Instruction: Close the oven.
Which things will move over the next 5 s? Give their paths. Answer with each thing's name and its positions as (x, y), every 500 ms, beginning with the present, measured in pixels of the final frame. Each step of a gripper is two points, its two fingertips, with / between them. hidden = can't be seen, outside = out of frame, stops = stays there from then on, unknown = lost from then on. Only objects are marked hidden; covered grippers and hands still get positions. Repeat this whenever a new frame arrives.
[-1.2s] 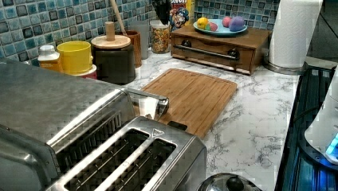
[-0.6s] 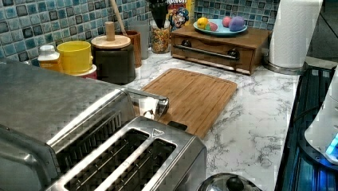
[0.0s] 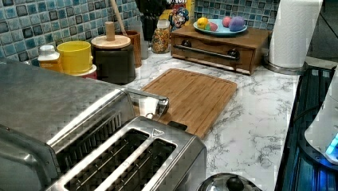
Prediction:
silver toaster oven door: (118, 107) (118, 107) (118, 107) (118, 107) (118, 107) (119, 108) (119, 108) (118, 107) (116, 104) (110, 100) (95, 96)
black robot gripper: (147, 42)/(150, 41) (148, 63)/(153, 63) (140, 73)/(144, 74) (132, 84)/(136, 85) (124, 94)/(127, 95) (126, 97)/(129, 98) (127, 97)/(131, 98) (127, 94)/(131, 95) (125, 88)/(129, 89) (122, 75)/(126, 76) (90, 75)/(95, 77)

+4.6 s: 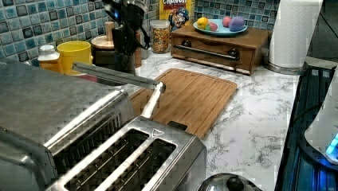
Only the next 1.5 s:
silver toaster oven door: (109, 99) (91, 95) (87, 94) (87, 94)
black robot gripper: (121, 72)/(126, 73) (82, 76)/(87, 77) (56, 52)/(61, 53) (45, 17)/(49, 18)

